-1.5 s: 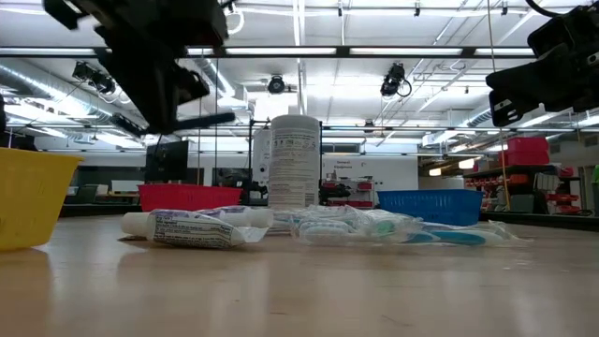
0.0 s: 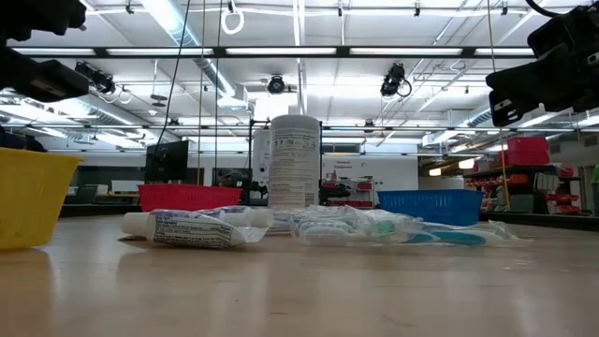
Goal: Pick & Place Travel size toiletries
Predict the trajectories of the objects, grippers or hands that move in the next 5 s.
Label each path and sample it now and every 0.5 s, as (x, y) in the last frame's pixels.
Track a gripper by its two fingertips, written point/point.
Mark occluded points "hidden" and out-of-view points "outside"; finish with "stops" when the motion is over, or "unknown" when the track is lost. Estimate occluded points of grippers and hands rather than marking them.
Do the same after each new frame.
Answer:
robot's left gripper: outside outside outside (129, 114)/(99, 102) (197, 133)/(181, 128) (247, 128)/(241, 125) (261, 130)/(259, 126) (248, 161)/(243, 159) (231, 188)/(224, 184) (224, 218)/(216, 220) (235, 216)/(227, 221)

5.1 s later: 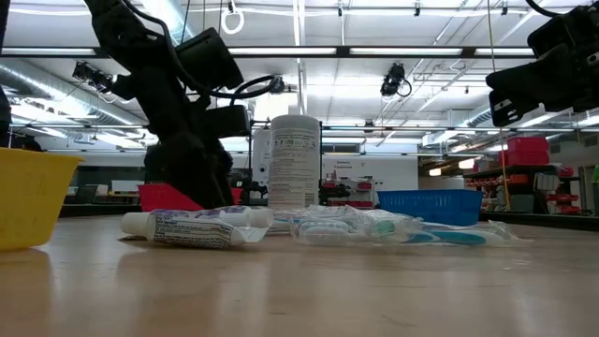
wrapped pink toothbrush: (271, 222) (271, 222) (271, 222) (271, 220) (271, 215) (273, 183) (271, 154) (266, 128) (262, 102) (254, 110) (243, 120)
robot's left gripper: (235, 216)/(227, 220) (235, 226)/(227, 229) (233, 227)/(229, 227) (232, 227)/(230, 226) (237, 224)/(234, 222) (250, 190)/(248, 186) (243, 155)/(240, 151) (233, 118)/(228, 113) (234, 108)/(230, 103) (230, 114)/(226, 109) (219, 127)/(216, 124)

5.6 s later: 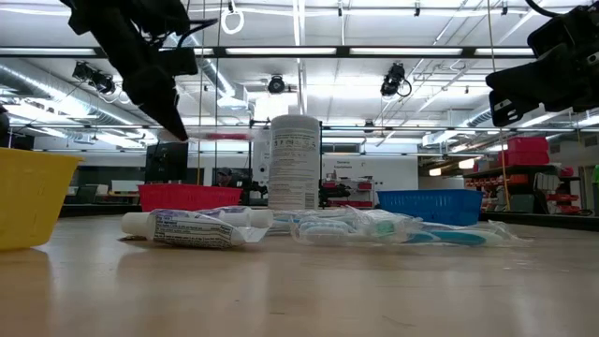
wrapped pink toothbrush: (211, 136) (205, 145) (202, 163) (203, 178) (209, 190) stops
robot's left gripper: (185, 139)/(185, 139) (184, 148)/(183, 150) (183, 167)/(182, 169) (182, 170)/(180, 174) (183, 158)/(181, 164) (199, 137)/(197, 133) (212, 107)/(209, 103) (213, 77)/(210, 74) (206, 76)/(205, 75) (171, 100)/(170, 100) (148, 116)/(147, 115)

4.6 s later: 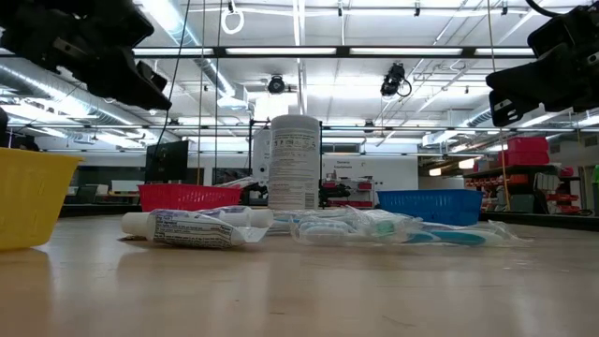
robot's left gripper: (169, 106)/(168, 106) (145, 119)/(144, 119) (142, 117)/(142, 116) (175, 114)/(174, 113) (217, 118)/(215, 117) (256, 151)/(255, 150) (263, 182)/(260, 182) (269, 177)/(262, 178) (267, 203)/(258, 207) (269, 212)/(262, 216) (270, 214)/(263, 218)

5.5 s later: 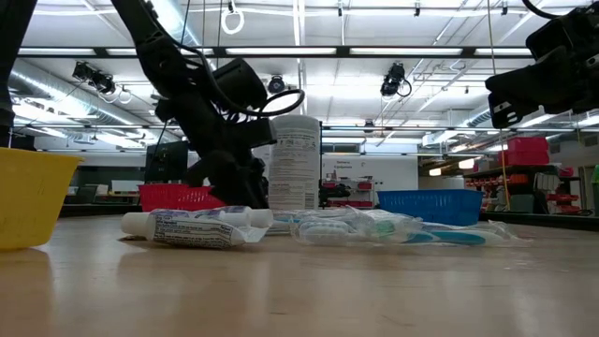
flat grey packet: hidden hidden hidden hidden hidden hidden (284, 186) (292, 136) (300, 89) (314, 49) (327, 19)
robot's left gripper: (269, 218)/(262, 222) (264, 223)/(255, 227) (263, 224)/(257, 226) (262, 224)/(259, 225) (260, 225)/(257, 226) (262, 217)/(260, 218) (276, 196)/(274, 196) (287, 133)/(286, 132) (289, 99)/(287, 97) (315, 51)/(313, 47) (324, 24)/(323, 18)

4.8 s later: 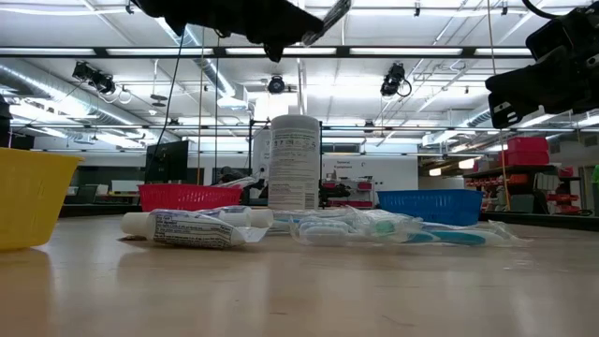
flat grey packet: (327, 21) (327, 17) (328, 16) (328, 14) (326, 7) stops
robot's left gripper: (323, 28)/(322, 23) (324, 25)/(323, 19) (323, 24)/(323, 18) (324, 24)/(323, 18) (328, 7)/(327, 1) stops
robot's right gripper: (488, 84)/(487, 85) (488, 84)/(487, 85) (468, 68)/(467, 69) (461, 48)/(461, 49) (445, 29)/(444, 30) outside outside outside outside outside outside

